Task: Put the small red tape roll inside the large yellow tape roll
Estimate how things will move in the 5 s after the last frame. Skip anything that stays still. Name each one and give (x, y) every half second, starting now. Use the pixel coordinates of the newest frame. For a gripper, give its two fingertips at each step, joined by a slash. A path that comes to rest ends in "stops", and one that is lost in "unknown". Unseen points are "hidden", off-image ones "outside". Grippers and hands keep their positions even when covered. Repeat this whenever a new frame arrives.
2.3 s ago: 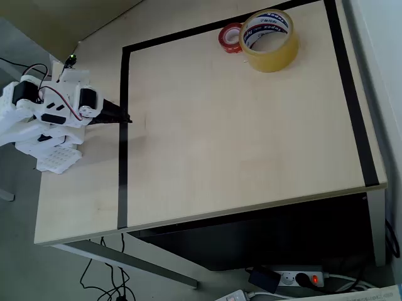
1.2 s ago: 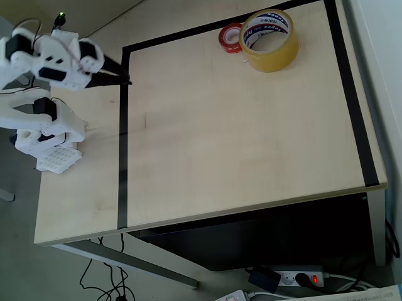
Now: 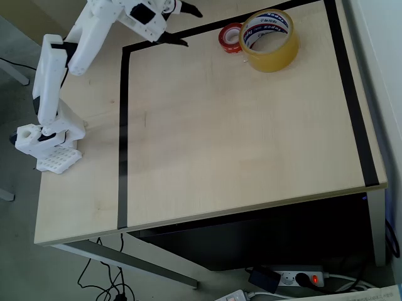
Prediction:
small red tape roll: (234, 38) (234, 38) (234, 38) (234, 38) (234, 38) (234, 38) (232, 40) (221, 58) (214, 70) stops
gripper: (188, 43)/(202, 20) (201, 53)/(216, 31) (209, 61)/(223, 41) (203, 70)/(218, 51) (206, 65)/(220, 45) (225, 32)/(225, 32) (237, 29)/(237, 29) (227, 57)/(227, 57) (217, 62)/(217, 62) (198, 65)/(209, 53) (192, 70)/(206, 57)

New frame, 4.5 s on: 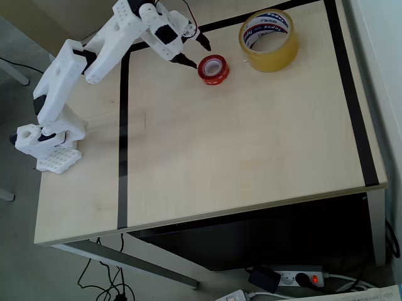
small red tape roll: (214, 70) (214, 70) (214, 70) (214, 70) (212, 71) (216, 60) (231, 32) (249, 22) (269, 38) (273, 41) (273, 41)
gripper: (198, 65)/(209, 53) (192, 70)/(206, 57) (180, 78)/(195, 66) (191, 86)/(206, 74) (198, 87)/(209, 78) (205, 80)/(210, 76) (229, 32)/(231, 26) (250, 38)/(252, 32) (248, 45)/(255, 30) (191, 61)/(191, 61) (125, 77)/(125, 77)

